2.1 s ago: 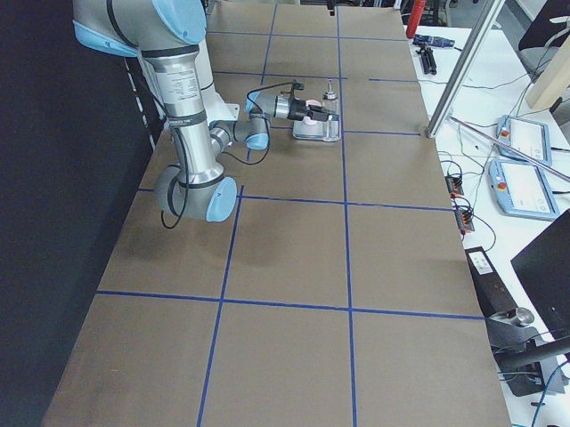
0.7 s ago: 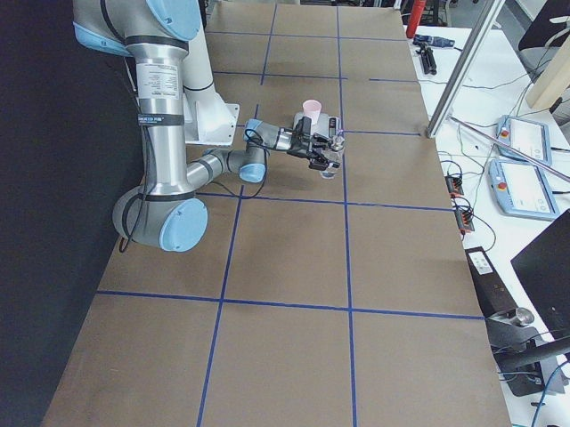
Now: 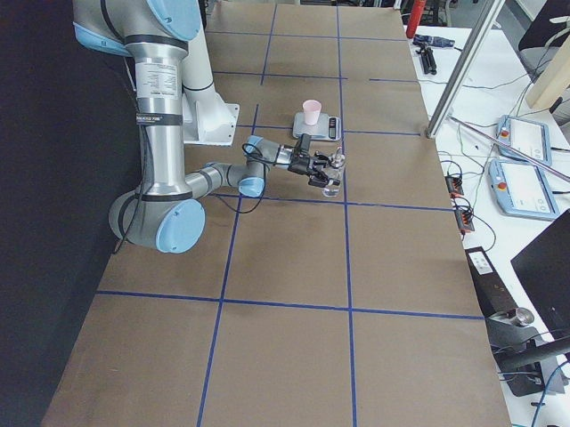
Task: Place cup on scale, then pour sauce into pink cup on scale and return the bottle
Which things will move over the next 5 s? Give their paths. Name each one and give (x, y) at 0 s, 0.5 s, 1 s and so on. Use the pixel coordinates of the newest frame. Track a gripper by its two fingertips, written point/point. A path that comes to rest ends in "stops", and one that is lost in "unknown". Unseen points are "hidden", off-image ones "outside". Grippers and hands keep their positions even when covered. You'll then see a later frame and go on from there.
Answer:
clear glass sauce bottle with metal spout: (334, 175) (331, 178) (327, 180) (325, 181) (324, 184) (323, 185) (323, 184) (323, 183) stops
robot's right gripper: (341, 170)/(340, 183) (339, 174)/(337, 186) (334, 175)/(332, 187) (330, 178)/(329, 190) (330, 180)/(329, 192) (330, 179)/(329, 191) (330, 178)/(329, 190) (330, 179)/(329, 191) (329, 179)/(328, 191) (328, 178)/(326, 192) (326, 176)/(324, 194)

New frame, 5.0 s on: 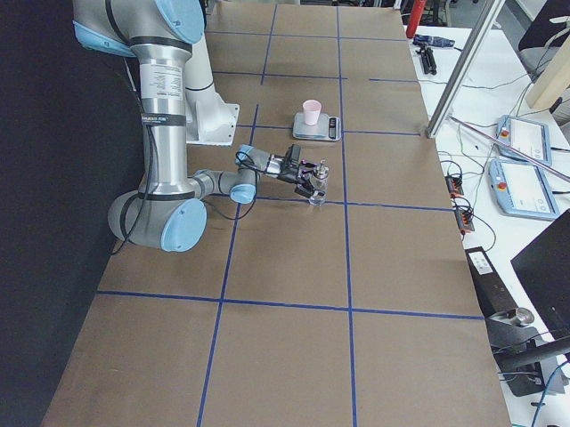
robot's right gripper: (326, 176)/(324, 194) (325, 175)/(323, 193) (322, 175)/(320, 192) (319, 174)/(317, 191) (314, 173)/(313, 190) (307, 171)/(306, 188) (301, 168)/(301, 185) (299, 159)/(299, 178) (303, 150)/(303, 169) (323, 158)/(323, 177) (343, 173)/(345, 194)

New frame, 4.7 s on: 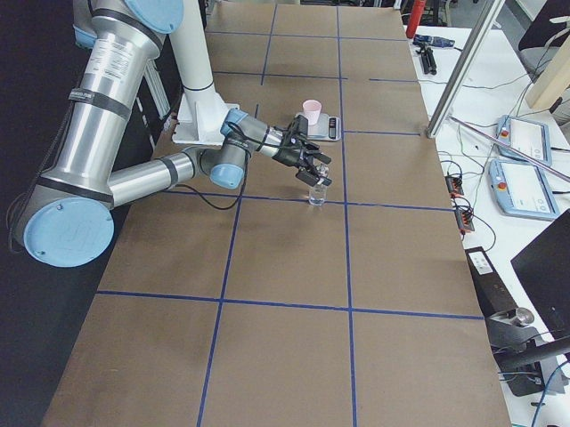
robot's left gripper: outside/(338, 6) outside/(339, 5) outside/(339, 4) outside outside outside outside stops
robot's right gripper: (330, 163)/(330, 183) (352, 190)/(357, 212) (336, 232)/(343, 259) (298, 258)/(303, 287) (291, 258)/(295, 289) (290, 265)/(293, 296) (285, 269)/(287, 300) (281, 278)/(281, 310) (284, 276)/(284, 307) (289, 275)/(289, 306) (299, 270)/(298, 301)

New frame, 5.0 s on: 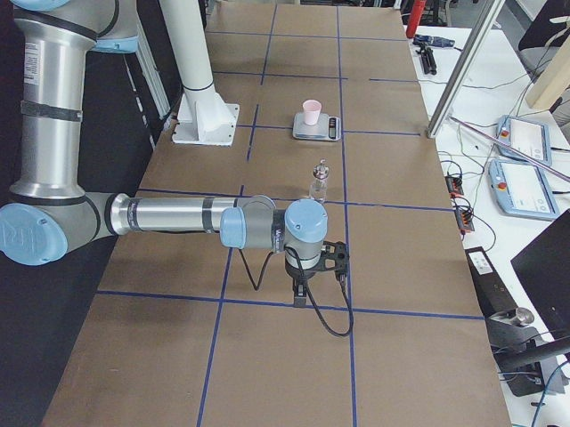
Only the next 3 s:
robot's right gripper: (299, 270)/(298, 301) (302, 268)/(301, 299) (312, 264)/(312, 295) (319, 262)/(320, 293) (326, 265)/(327, 296) stops

